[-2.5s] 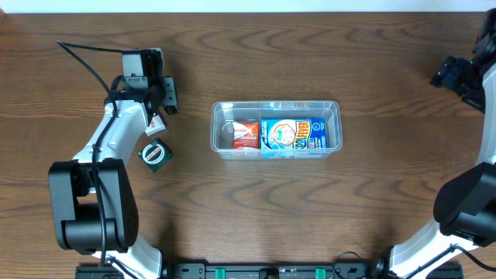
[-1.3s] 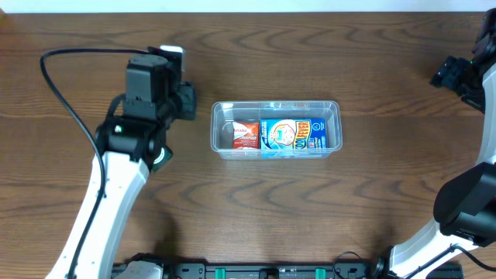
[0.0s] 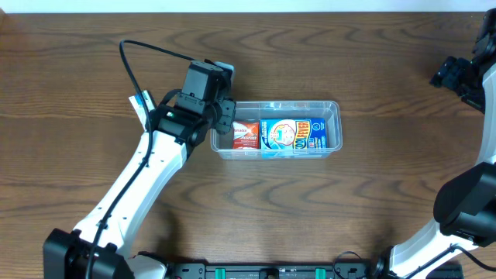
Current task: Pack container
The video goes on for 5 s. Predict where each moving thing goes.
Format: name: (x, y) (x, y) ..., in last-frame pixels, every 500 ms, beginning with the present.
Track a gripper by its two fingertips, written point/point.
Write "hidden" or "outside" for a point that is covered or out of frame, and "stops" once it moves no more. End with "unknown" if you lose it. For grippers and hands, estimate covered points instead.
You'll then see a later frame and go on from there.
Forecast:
robot's left gripper: (217, 101)/(229, 104) (219, 102)/(230, 106) (220, 107)/(231, 111) (221, 109)/(232, 112) (220, 109)/(232, 113) (219, 108)/(234, 112) (200, 90)/(217, 93) (117, 97)/(156, 85) (129, 111)/(161, 97) (127, 119)/(154, 105) (132, 115)/(149, 107)

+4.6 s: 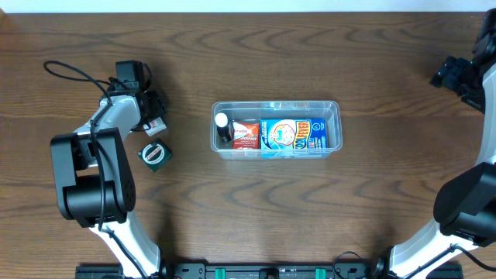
white Panadol box: (148, 114) (146, 115) (146, 116) (146, 116) (147, 115) (148, 114) (145, 108) hidden hidden hidden (302, 126)
robot's left gripper: (131, 118)/(152, 107) (130, 112)/(147, 104) (116, 79)/(140, 69) (128, 107)/(157, 95) (133, 117)/(161, 106) (137, 117)/(155, 110) (135, 108)/(149, 102) (137, 60)/(155, 57) (252, 77)/(267, 89) (294, 116)/(304, 131) (299, 118)/(306, 135)

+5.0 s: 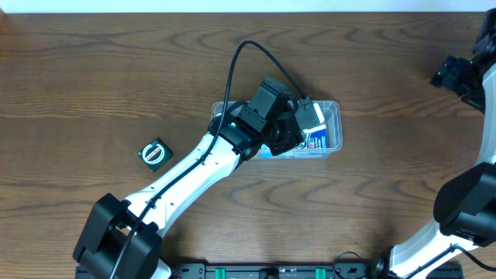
white Panadol box: (302, 126) (298, 129) (294, 132) (294, 132) (293, 134) (290, 131) (286, 127) (284, 126) (283, 124) stops
robot's left gripper: (299, 117)/(305, 134) (302, 117)/(308, 137) (299, 119)/(303, 135) (296, 129)/(296, 130) (292, 136)/(292, 137) (290, 136)/(290, 136) (281, 125)/(281, 126) (278, 117)/(279, 118) (274, 115)/(274, 115) (266, 101)/(267, 102) (259, 113)/(260, 114)

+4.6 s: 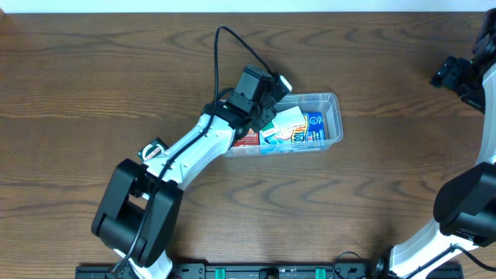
robot's left gripper: (264, 100)/(264, 100) (260, 121)/(261, 121) (273, 132)/(274, 133) (275, 135)/(275, 135) (273, 133)/(273, 134) (270, 129)/(271, 130) (264, 111)/(264, 112) (166, 66)/(167, 66) (73, 94)/(107, 74) (70, 100)/(109, 77) (91, 132)/(122, 104)

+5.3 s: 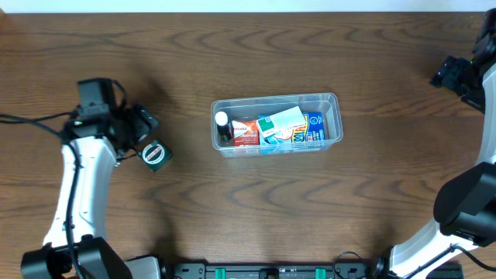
robot's left gripper: (118, 146)/(146, 120) (135, 161)/(160, 135) (139, 168)/(162, 146) (144, 163)/(161, 149) (141, 128)/(161, 116) (216, 88)/(240, 86) (303, 100)/(326, 107) (314, 103)/(336, 109) (315, 105)/(338, 107) (312, 106)/(335, 108) (311, 106)/(337, 108)

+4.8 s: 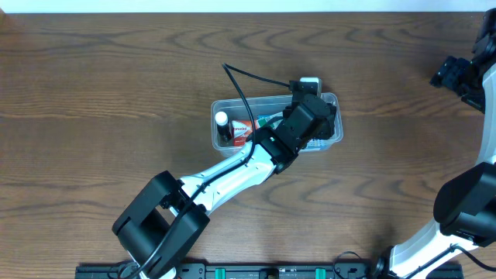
robot's left gripper: (312, 107)/(335, 108) (309, 106)/(341, 108) (299, 106)/(321, 109) (175, 74)/(208, 63) (125, 87)/(161, 66) stops
robot's right gripper: (444, 85)/(482, 107) (444, 85)/(482, 107) (444, 85)/(482, 107) (444, 85)/(482, 107) (444, 85)/(482, 107) (444, 85)/(482, 107) (438, 70)/(479, 92) (422, 87)/(482, 99) (474, 242)/outside (416, 174)/(467, 178) (376, 138)/(422, 138)

